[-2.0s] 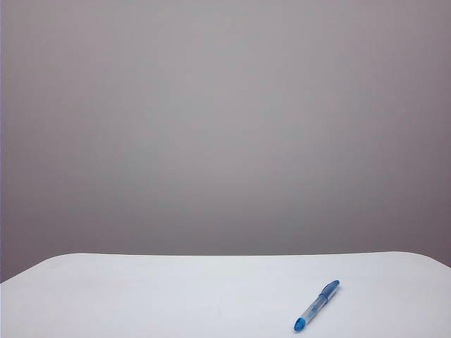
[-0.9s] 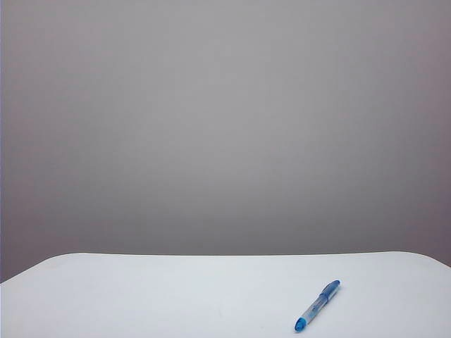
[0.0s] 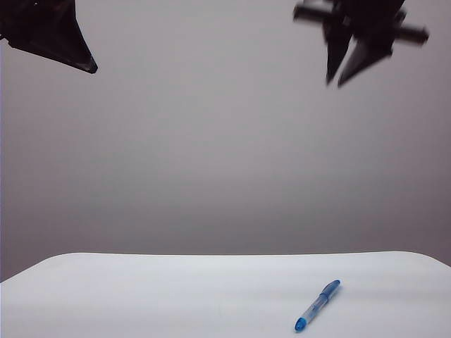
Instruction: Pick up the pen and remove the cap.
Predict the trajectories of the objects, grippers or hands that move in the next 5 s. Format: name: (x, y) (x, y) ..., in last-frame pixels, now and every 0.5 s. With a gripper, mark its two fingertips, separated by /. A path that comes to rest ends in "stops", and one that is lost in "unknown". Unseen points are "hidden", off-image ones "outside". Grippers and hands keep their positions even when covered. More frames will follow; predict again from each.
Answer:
blue pen: (317, 306) (317, 306) (317, 306) (317, 306) (317, 306) (325, 308) (318, 304) (293, 183) hidden hidden hidden
translucent blue pen cap: (328, 291) (328, 291) (328, 291) (328, 291) (328, 291) (328, 291) (320, 287) (286, 170) hidden hidden hidden
robot's left gripper: (93, 70)/(94, 69) (91, 81)/(91, 81) (95, 79)/(96, 79) (92, 85)/(92, 85) (86, 92)/(87, 92) (86, 92)/(87, 92) (87, 92)/(87, 92) (100, 67)/(106, 65) outside outside outside
robot's right gripper: (326, 83)/(336, 85) (317, 205)/(372, 215) (300, 263)/(369, 277) (290, 285)/(351, 302) (293, 296)/(354, 312) (315, 306)/(329, 310) (314, 303)/(319, 304) (290, 186)/(294, 187) outside outside outside

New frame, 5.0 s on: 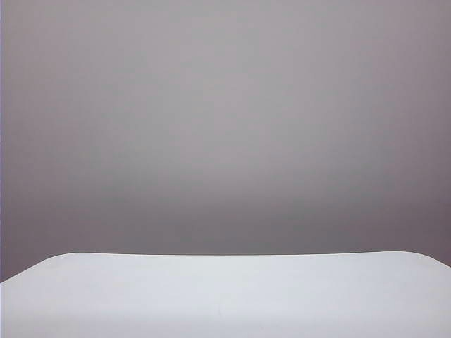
blue pen: hidden hidden hidden hidden hidden hidden hidden (251, 97) (311, 207) (354, 306) (353, 307)
translucent blue pen cap: hidden hidden hidden hidden hidden hidden (171, 2) (112, 39) (99, 179) (75, 269) (67, 296)
robot's left gripper: outside outside outside outside outside outside outside (120, 13)/(122, 10) (123, 230)/(127, 229) (84, 281)/(88, 281) (72, 317)/(75, 318)
robot's right gripper: outside outside outside outside outside outside outside (224, 74)/(227, 76) (303, 222)/(307, 222) (346, 313)/(350, 312) (344, 311)/(349, 311)

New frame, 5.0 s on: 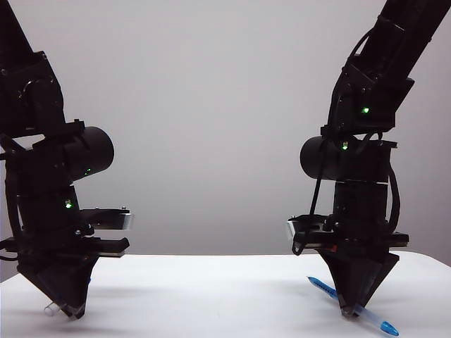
blue pen: (353, 306) (346, 312) (340, 314) stops
translucent blue pen cap: (68, 296) (63, 288) (208, 328) hidden hidden hidden hidden hidden hidden hidden hidden
robot's left gripper: (72, 317)/(75, 317) (63, 307)/(112, 310) (105, 267)/(146, 285) (102, 139)/(145, 143) outside outside outside outside outside outside outside
robot's right gripper: (344, 311)/(350, 311) (328, 308)/(357, 306) (316, 276)/(343, 275) (326, 174)/(353, 177) (383, 32)/(414, 41) outside outside outside outside outside outside

